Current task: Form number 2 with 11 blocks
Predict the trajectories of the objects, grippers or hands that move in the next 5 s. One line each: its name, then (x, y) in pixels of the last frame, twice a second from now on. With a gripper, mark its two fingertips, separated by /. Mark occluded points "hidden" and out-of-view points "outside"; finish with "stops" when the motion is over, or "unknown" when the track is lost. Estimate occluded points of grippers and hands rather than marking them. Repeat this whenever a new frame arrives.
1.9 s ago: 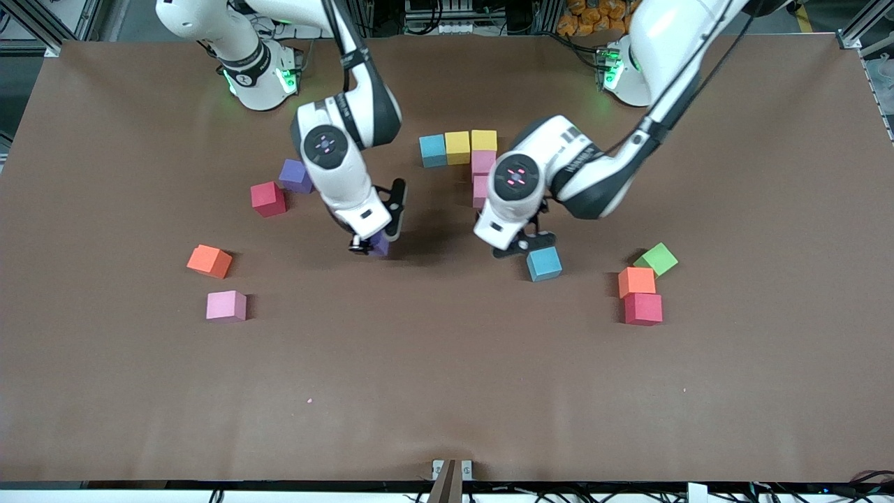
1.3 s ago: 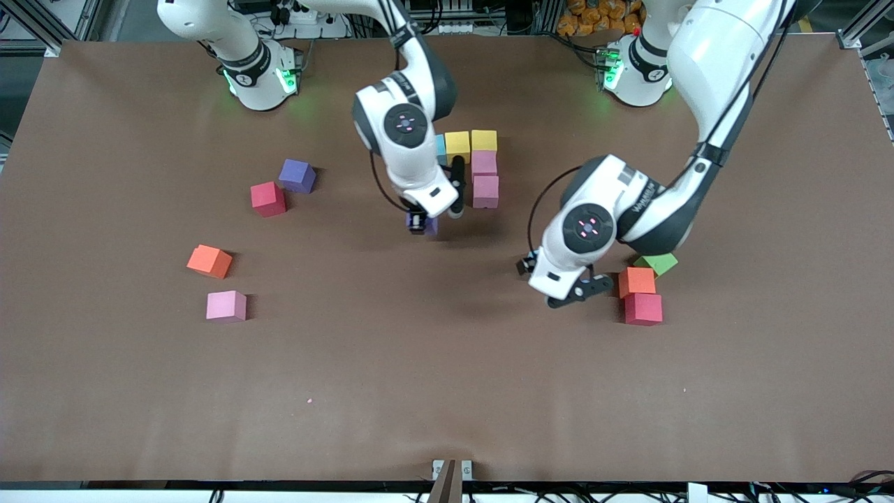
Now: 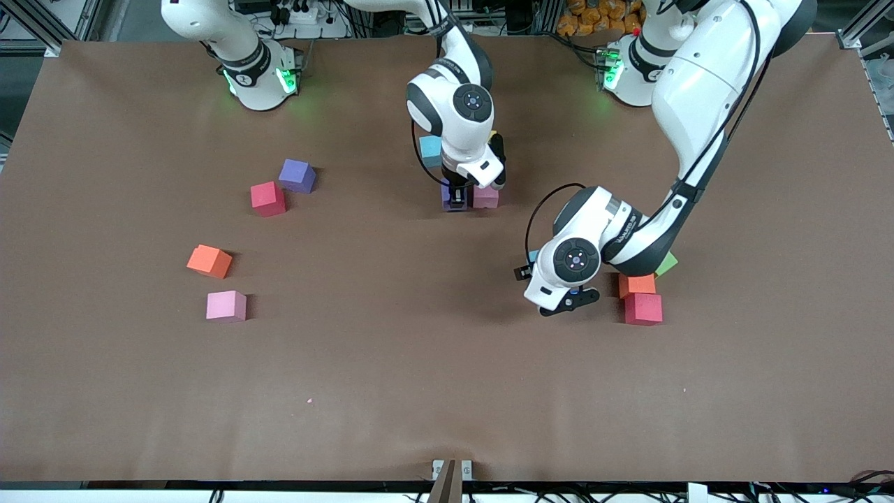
light blue cube: (543, 263) (543, 263) (543, 263) (543, 264) (543, 268) (533, 261) (525, 254) hidden hidden (418, 197) (418, 193)
robot's left gripper: (527, 272)/(562, 260) (525, 272)/(560, 261) (529, 271)/(557, 262) (533, 274)/(555, 266) (536, 277)/(557, 269) (534, 275)/(554, 263) (517, 262)/(535, 247) (490, 242)/(506, 225) (447, 223)/(457, 202) (416, 207)/(420, 185) (413, 204)/(411, 182)
robot's right gripper: (453, 203)/(453, 185) (456, 202)/(455, 183) (458, 202)/(458, 184) (459, 201)/(459, 183) (460, 206)/(461, 178) (463, 205)/(464, 173) (447, 215)/(451, 182) (372, 271)/(390, 237) (259, 307)/(291, 279) (144, 315)/(186, 300) (178, 319)/(217, 311)

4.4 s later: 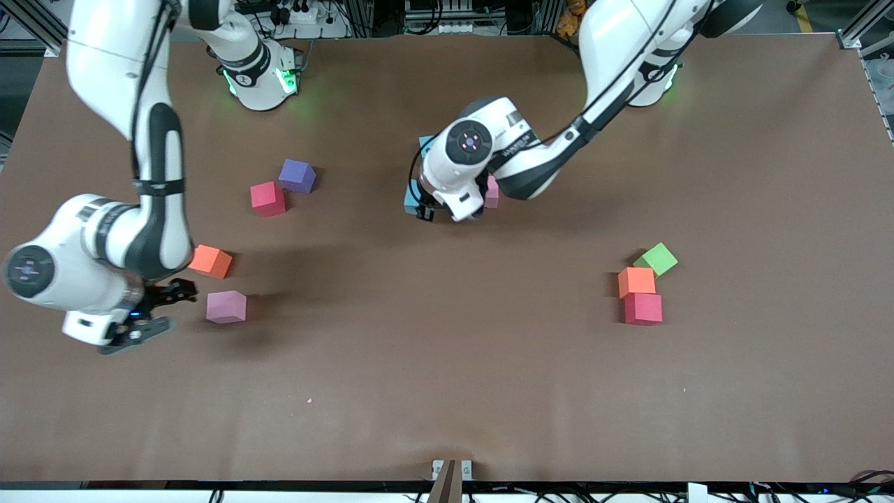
pink cube: (226, 306) (226, 306) (226, 306) (226, 306) (225, 306) (225, 306) (238, 310) (250, 314) (284, 308) (344, 289) (395, 263)
robot's left gripper: (420, 210)/(423, 188) (412, 203)/(411, 182) (419, 201)/(416, 181) (429, 201)/(427, 181) (433, 204)/(431, 184) (437, 206)/(435, 186) (437, 206)/(435, 186) (438, 212)/(435, 179) (442, 219)/(438, 185) (462, 230)/(466, 192) (524, 267)/(542, 231)
robot's right gripper: (152, 315)/(193, 298) (173, 317)/(212, 310) (184, 322)/(223, 315) (198, 322)/(235, 315) (200, 316)/(237, 310) (208, 313)/(236, 307) (211, 314)/(235, 309) (234, 319)/(256, 314) (264, 316)/(288, 310) (330, 292)/(354, 288) (386, 260)/(409, 258)

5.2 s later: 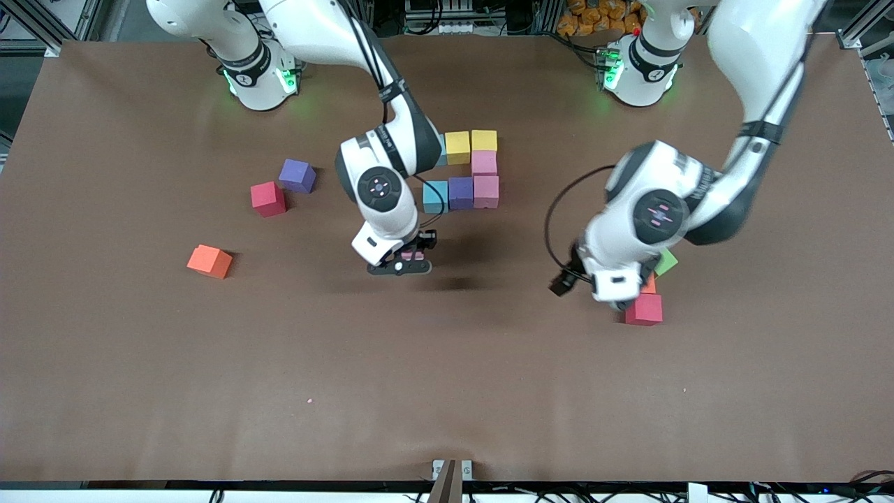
pink cube: (411, 251) (433, 232) (436, 227) (437, 223) stops
red cube: (643, 309) (643, 309) (643, 309) (643, 309) (643, 309) (643, 309) (643, 309) (642, 309) (638, 311) (614, 311) (546, 292)
robot's left gripper: (556, 284)/(580, 251) (602, 305)/(637, 286) (620, 313)/(660, 305) (625, 313)/(664, 308) (625, 314)/(663, 309) (626, 314)/(665, 310) (626, 312)/(661, 310) (632, 312)/(656, 311) (629, 314)/(654, 312) (610, 315)/(635, 314) (538, 299)/(564, 298)
robot's right gripper: (397, 251)/(421, 250) (421, 231)/(443, 231) (426, 225)/(448, 226) (426, 225)/(448, 226) (427, 225)/(449, 225) (427, 225)/(449, 223) (427, 225)/(450, 223) (427, 225)/(450, 222) (426, 223)/(449, 220) (420, 221)/(453, 216) (415, 220)/(451, 215)

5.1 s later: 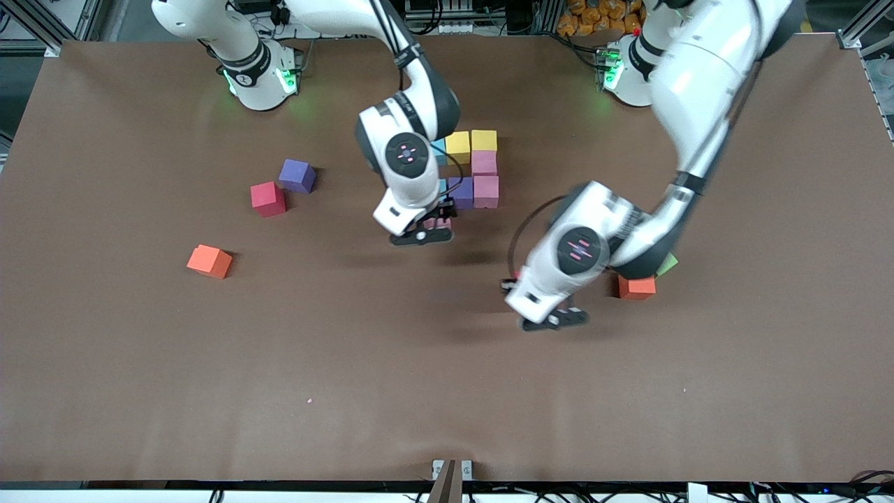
red cube: (528, 286) hidden hidden hidden (443, 249) (442, 246) stops
orange cube: (210, 261) (210, 261) (210, 261) (210, 261) (210, 261) (211, 262) (212, 263) (214, 269) (235, 281) (273, 287) (328, 279)
robot's left gripper: (516, 293)/(541, 290) (453, 277)/(477, 269) (434, 264)/(457, 257) (429, 257)/(451, 251) (426, 253)/(448, 247) (425, 249)/(447, 244) (427, 247)/(449, 243) (426, 245)/(448, 240) (417, 246)/(452, 238) (448, 259)/(486, 247) (527, 270)/(571, 265)
robot's right gripper: (406, 223)/(443, 219) (336, 257)/(375, 262) (216, 291)/(253, 301) (169, 278)/(201, 293) (182, 264)/(215, 275) (192, 258)/(224, 267) (200, 255)/(226, 263) (202, 262)/(222, 268) (226, 274)/(246, 282) (264, 281)/(284, 290) (318, 275)/(337, 287)

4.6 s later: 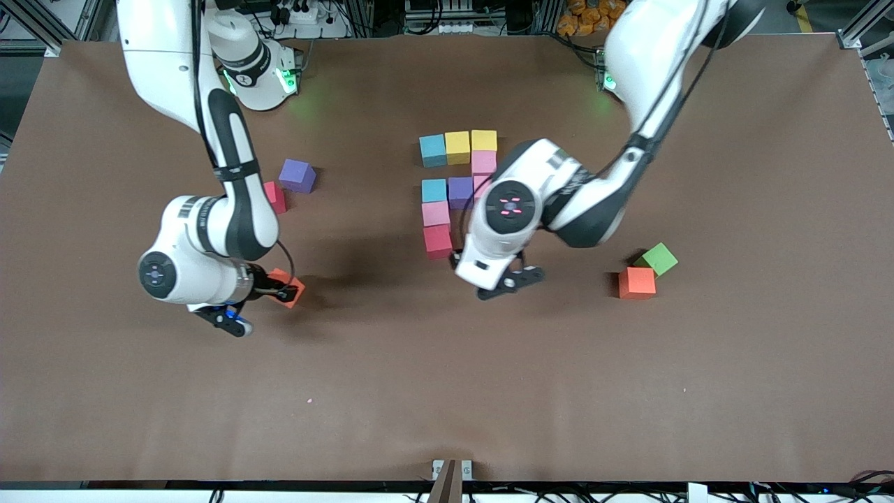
orange cube: (284, 288) (343, 276) (401, 257) (447, 239) (468, 235) (473, 238) (477, 237) (477, 234) (473, 237) stops
robot's left gripper: (465, 264)/(505, 250) (551, 271)/(596, 271) (600, 264)/(640, 283) (640, 261)/(668, 294) (640, 271)/(658, 307) (636, 269)/(652, 304) (636, 267)/(649, 303) (631, 269)/(643, 304) (628, 272)/(640, 306) (640, 273)/(652, 308) (637, 273)/(648, 308)
robot's right gripper: (275, 280)/(295, 290) (336, 270)/(355, 283) (393, 247)/(411, 262) (440, 226)/(456, 243) (467, 219)/(478, 240) (472, 226)/(478, 248) (478, 225)/(482, 247) (478, 222)/(482, 243) (474, 227)/(477, 247) (471, 232)/(474, 252) (471, 232)/(473, 252)

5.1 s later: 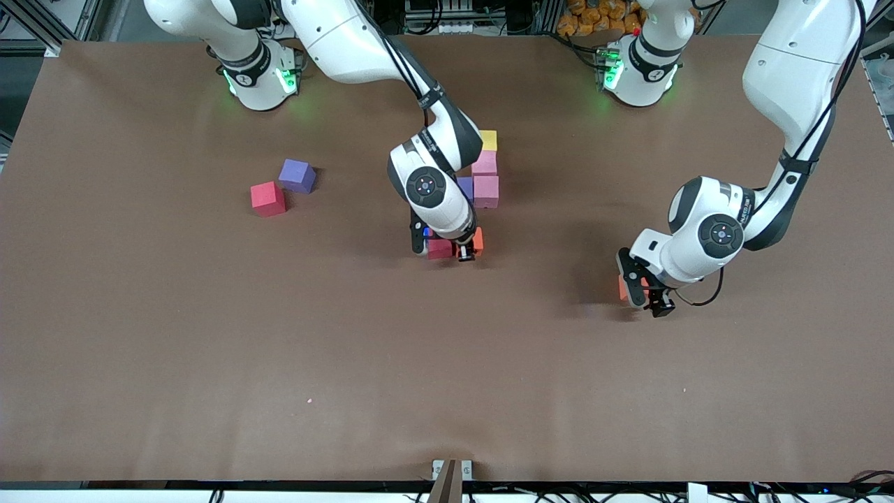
orange cube: (636, 285) (634, 289) (629, 288) (615, 289) (601, 287) (586, 283) (571, 278) (558, 273) (546, 268) (535, 263) (520, 256)
robot's left gripper: (636, 273)/(648, 308) (633, 277)/(641, 304) (628, 279)/(634, 301) (618, 279)/(623, 302) (601, 279)/(607, 301) (583, 275)/(589, 297) (570, 267)/(575, 290) (551, 258)/(555, 281) (545, 255)/(549, 277) (534, 249)/(538, 272) (515, 243)/(517, 265)
robot's right gripper: (471, 232)/(473, 252) (470, 232)/(472, 252) (469, 232)/(472, 252) (467, 230)/(470, 250) (462, 225)/(466, 251) (460, 219)/(465, 253) (463, 217)/(468, 252) (464, 215)/(469, 249) (458, 216)/(463, 252) (420, 237)/(426, 274) (319, 289)/(322, 329)

